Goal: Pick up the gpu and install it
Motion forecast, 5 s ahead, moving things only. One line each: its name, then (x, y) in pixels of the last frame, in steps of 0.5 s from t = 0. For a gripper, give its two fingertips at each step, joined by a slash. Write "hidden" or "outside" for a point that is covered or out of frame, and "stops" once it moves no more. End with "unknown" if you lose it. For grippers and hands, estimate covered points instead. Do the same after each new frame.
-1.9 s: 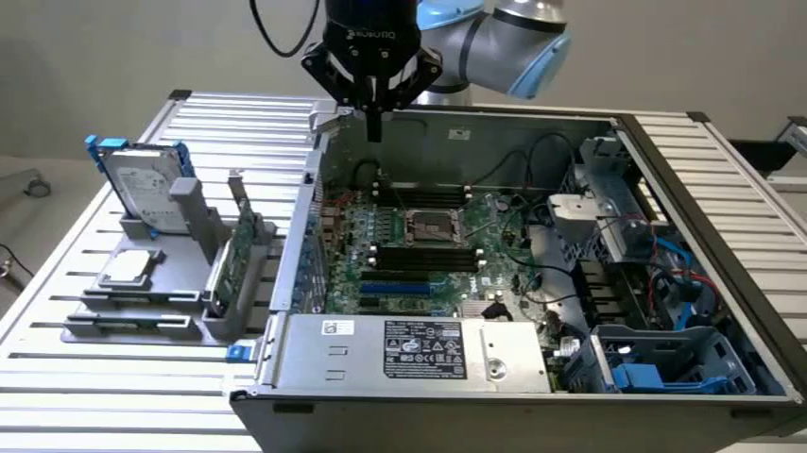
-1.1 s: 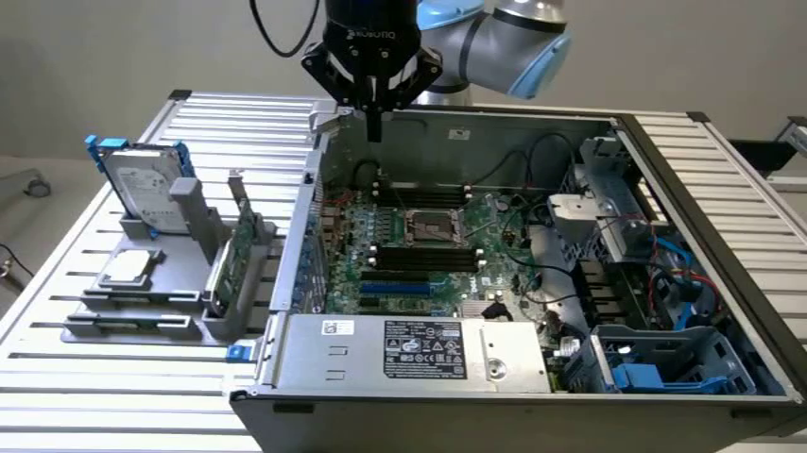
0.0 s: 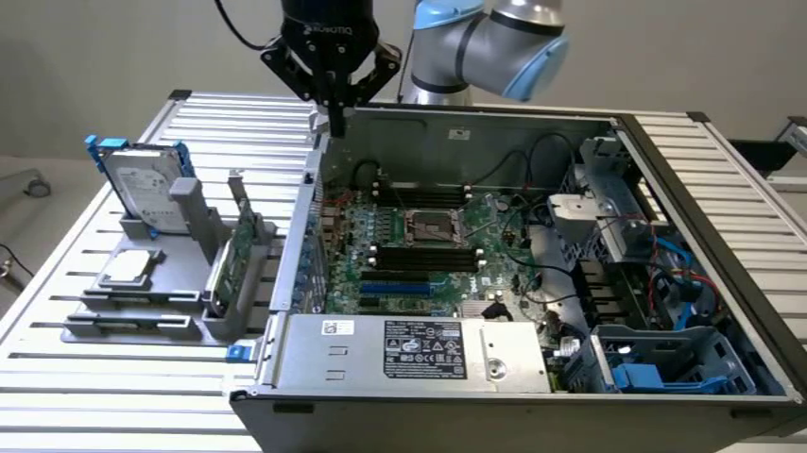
gripper: (339, 132)/(339, 132) (317, 129)/(316, 129) (295, 127)/(294, 127) (272, 124)/(272, 124) (250, 122)/(250, 122) (230, 120)/(230, 119) (215, 116)/(214, 116) (209, 119)/(209, 119) (206, 123)/(205, 123) (205, 125)/(204, 125) (204, 131)/(203, 131)

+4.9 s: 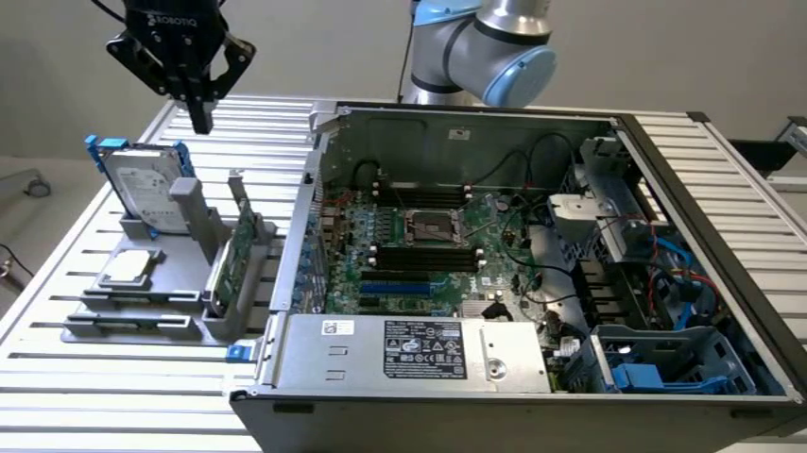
gripper: (204, 130)/(203, 130) (203, 134)/(203, 134) (206, 136)/(205, 136) (206, 138)/(206, 138) (207, 138)/(206, 138) (207, 138)/(206, 138) (207, 138)/(206, 138) (209, 138)/(204, 138) (217, 139)/(195, 140) (219, 148)/(193, 148) (219, 157)/(194, 157)

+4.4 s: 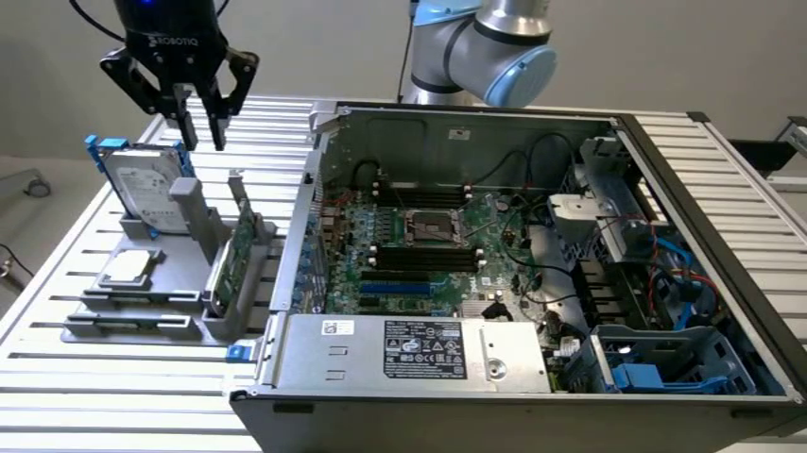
gripper: (219, 146)/(193, 146) (219, 156)/(193, 155) (220, 166)/(194, 166) (220, 175)/(195, 175) (221, 185)/(196, 185) (222, 195)/(197, 195) (222, 205)/(198, 205) (223, 214)/(198, 214) (224, 223)/(200, 223) (226, 229)/(202, 229) (228, 234)/(204, 234)

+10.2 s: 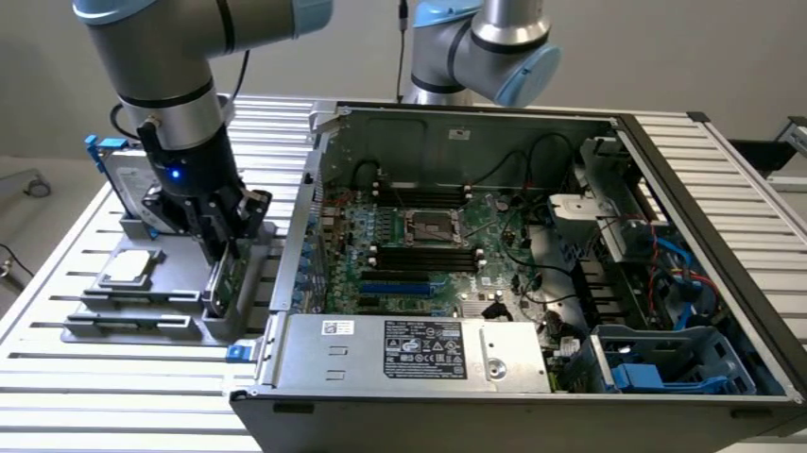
green graphics card: (232, 258) (232, 258) (231, 258) (230, 259) (229, 258) (228, 256) (227, 255) (226, 253) (222, 246) (216, 234) (210, 222)
gripper: (238, 253)/(217, 252) (237, 253)/(216, 252) (237, 253)/(216, 252) (234, 253)/(220, 253) (234, 254)/(220, 253) (234, 254)/(220, 253) (234, 254)/(220, 253) (232, 250)/(218, 249) (228, 238)/(213, 238) (223, 225)/(208, 224) (217, 211)/(202, 211)

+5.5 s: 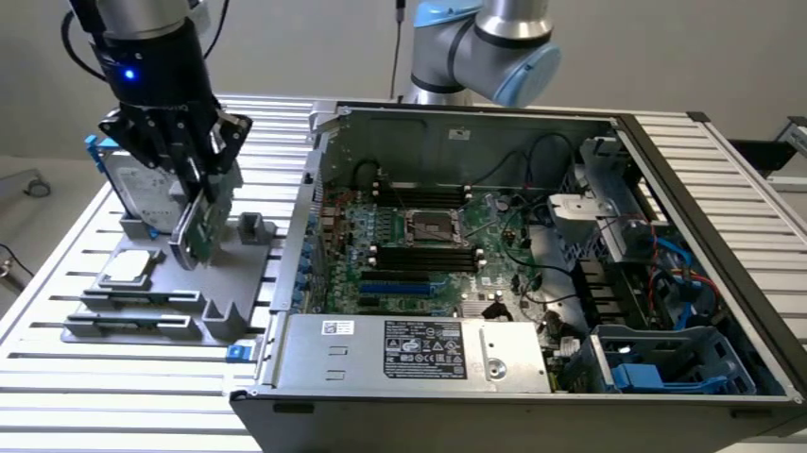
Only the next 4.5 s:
green graphics card: (204, 210) (216, 198) (229, 185) (241, 172) (259, 162) (278, 152) (297, 142) (322, 146) (348, 154) (375, 162)
gripper: (212, 197)/(196, 196) (216, 182)/(199, 181) (232, 167)/(214, 166) (249, 150)/(231, 149) (267, 132)/(248, 130) (286, 116)/(267, 114) (309, 116)/(290, 114) (335, 121)/(316, 119) (360, 129)/(342, 128) (385, 138)/(367, 137)

